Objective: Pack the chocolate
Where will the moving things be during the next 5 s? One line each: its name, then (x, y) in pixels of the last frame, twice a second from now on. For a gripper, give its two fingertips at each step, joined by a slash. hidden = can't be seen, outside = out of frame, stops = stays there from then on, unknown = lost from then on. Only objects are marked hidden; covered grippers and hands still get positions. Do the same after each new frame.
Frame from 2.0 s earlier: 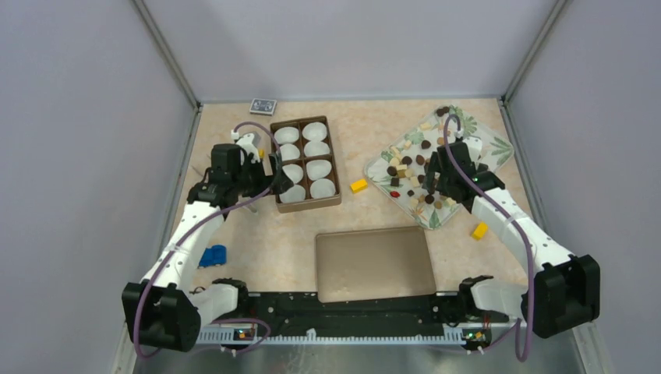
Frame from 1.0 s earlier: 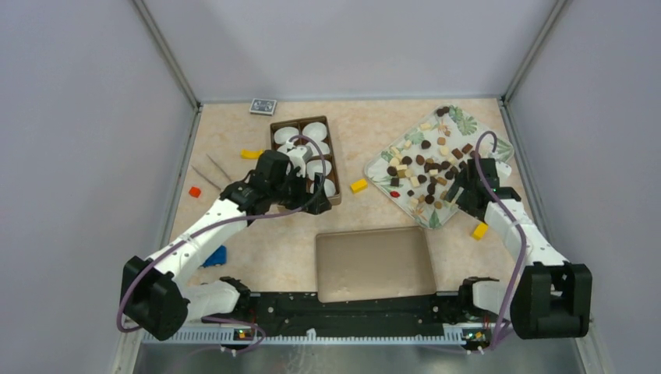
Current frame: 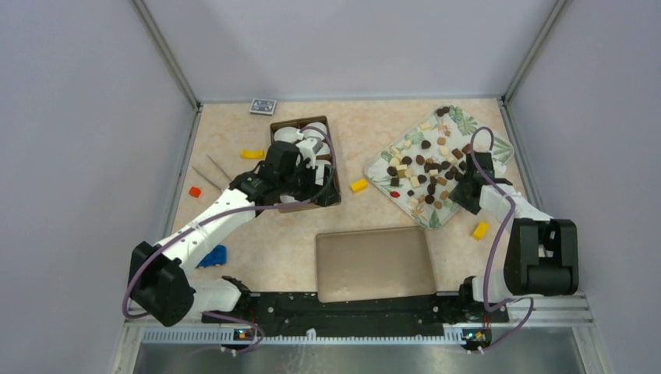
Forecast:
leaf-patterned tray: (439, 164) (439, 164) (439, 161) (441, 159) (441, 159) (444, 160) (446, 161) (451, 165) stops
robot's left gripper: (316, 192)/(340, 198) (316, 192)/(340, 198) (316, 192)/(340, 198) (316, 191)/(341, 196) (343, 178)/(366, 178) (342, 162)/(366, 159) (305, 149)/(332, 145) (304, 161)/(331, 156) (265, 166)/(292, 157) (240, 194)/(259, 183) (239, 195)/(245, 191)
robot's right gripper: (456, 201)/(466, 207) (462, 203)/(464, 204) (468, 199)/(468, 199) (465, 185)/(483, 190) (399, 172)/(418, 175) (378, 165)/(393, 168) (368, 172)/(375, 173) (387, 191)/(390, 191) (381, 181)/(395, 181) (386, 175)/(402, 175) (400, 188)/(416, 188)

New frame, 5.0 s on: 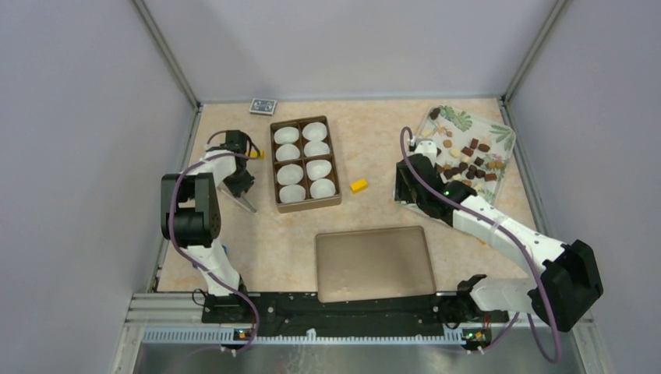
metal tongs: (227, 186) (226, 193) (285, 137) (333, 140) (364, 146) (367, 159) stops
robot's left gripper: (239, 195)/(245, 191) (238, 196)/(238, 196) (287, 135)/(287, 135) (364, 149)/(364, 149) (379, 150)/(379, 150) (377, 169)/(377, 169) (373, 172)/(391, 168) (323, 145)/(347, 138) (278, 187)/(302, 180) (281, 193)/(305, 186) (282, 192)/(305, 186)
robot's right gripper: (400, 188)/(416, 188) (401, 191)/(417, 191) (414, 181)/(431, 182) (434, 191)/(452, 195) (440, 199)/(458, 203) (442, 202)/(460, 207) (425, 196)/(448, 202) (388, 179)/(418, 180) (356, 163)/(383, 160) (362, 169)/(378, 168) (360, 165)/(376, 164)

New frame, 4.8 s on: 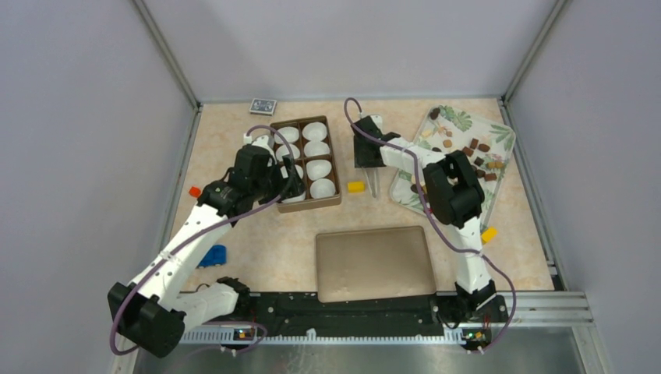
metal tongs: (368, 163) (367, 163) (378, 151) (423, 180) (437, 206) (439, 215) (440, 214) stops
robot's left gripper: (282, 193)/(305, 186) (283, 193)/(306, 187) (280, 191)/(304, 185) (267, 185)/(291, 178) (268, 185)/(292, 177) (267, 187)/(291, 179) (266, 186)/(290, 179) (265, 186)/(289, 179) (268, 180)/(291, 171) (264, 158)/(284, 145) (278, 158)/(295, 147)
robot's right gripper: (361, 165)/(374, 164) (364, 165)/(369, 164) (368, 152)/(371, 151) (430, 175)/(434, 175) (434, 208)/(438, 209) (433, 216)/(442, 216) (434, 218)/(446, 219) (430, 216)/(442, 217) stops

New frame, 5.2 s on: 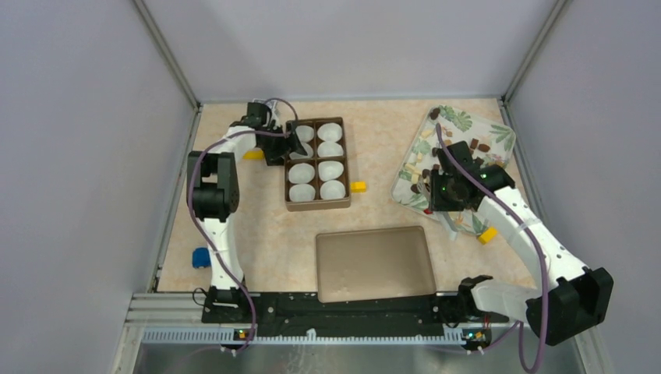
metal tongs: (437, 209) (418, 182) (368, 156) (336, 146) (330, 147) (328, 148) (332, 145) (354, 146) (426, 191) (432, 212) (429, 211)
square brown chocolate: (420, 186) (398, 159) (347, 135) (319, 126) (314, 132) stops
robot's left gripper: (288, 164)/(307, 154) (291, 150)/(312, 142) (266, 148)/(291, 140) (261, 176)/(286, 167) (256, 180)/(282, 171) (253, 182)/(280, 174) (252, 184)/(279, 175) (252, 184)/(279, 175) (256, 188)/(282, 179) (265, 191)/(290, 182) (267, 191)/(291, 183)
robot's right gripper: (432, 208)/(440, 208) (414, 184)/(422, 183) (355, 156)/(363, 154) (330, 148)/(337, 146) (325, 149)/(331, 147) (323, 150)/(332, 148) (323, 150)/(331, 148) (343, 137)/(352, 135) (419, 194)/(429, 194) (423, 217)/(434, 217) (419, 217)/(430, 217)

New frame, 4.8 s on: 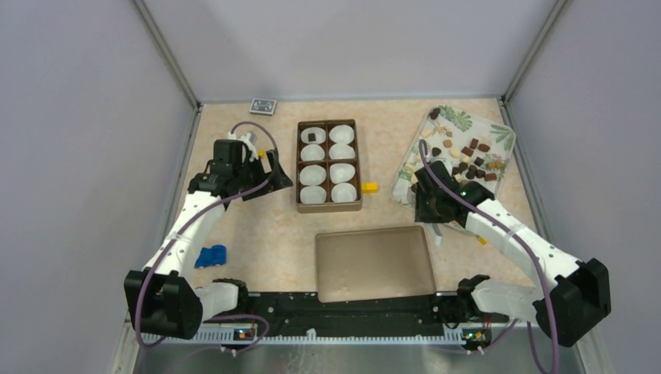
metal tongs: (429, 211) (429, 211) (424, 209) (419, 206) (415, 202) (407, 195) (389, 182) (372, 169) (335, 162) (328, 164) (327, 164)
dark chocolate piece: (416, 188) hidden hidden hidden hidden hidden hidden (349, 142) (316, 147) (311, 153) (311, 153)
robot's left gripper: (267, 191)/(291, 183) (267, 191)/(291, 183) (266, 192)/(290, 184) (263, 192)/(288, 185) (262, 191)/(287, 184) (261, 191)/(287, 184) (261, 191)/(287, 184) (259, 192)/(285, 184) (255, 195)/(282, 187) stops
robot's right gripper: (419, 216)/(430, 216) (421, 216)/(433, 216) (415, 210)/(427, 209) (410, 212)/(421, 212) (410, 210)/(421, 209) (408, 207)/(417, 206) (410, 199)/(418, 198) (379, 170)/(387, 169) (329, 169)/(336, 166) (323, 167)/(329, 164) (323, 166)/(330, 164)

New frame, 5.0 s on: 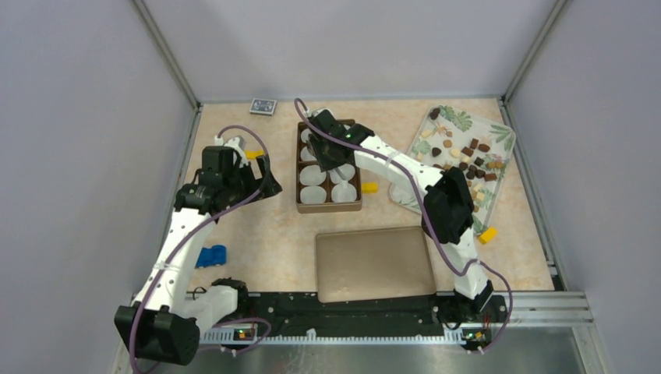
metal tongs: (327, 164) (327, 164) (334, 160) (421, 163) (439, 171) (432, 166) (430, 162) (428, 160) (417, 153) (389, 137) (360, 145)
dark chocolate piece: (436, 152) (436, 152) (436, 152) hidden hidden hidden hidden hidden hidden (365, 112) (347, 130)
robot's right gripper: (323, 166)/(330, 164) (322, 168)/(331, 164) (324, 164)/(333, 161) (414, 155)/(425, 155) (429, 184)/(439, 185) (419, 178)/(429, 179) (420, 175)/(429, 176) (418, 174)/(427, 174) (420, 168)/(427, 169) (397, 144)/(403, 144) (353, 146)/(359, 145)

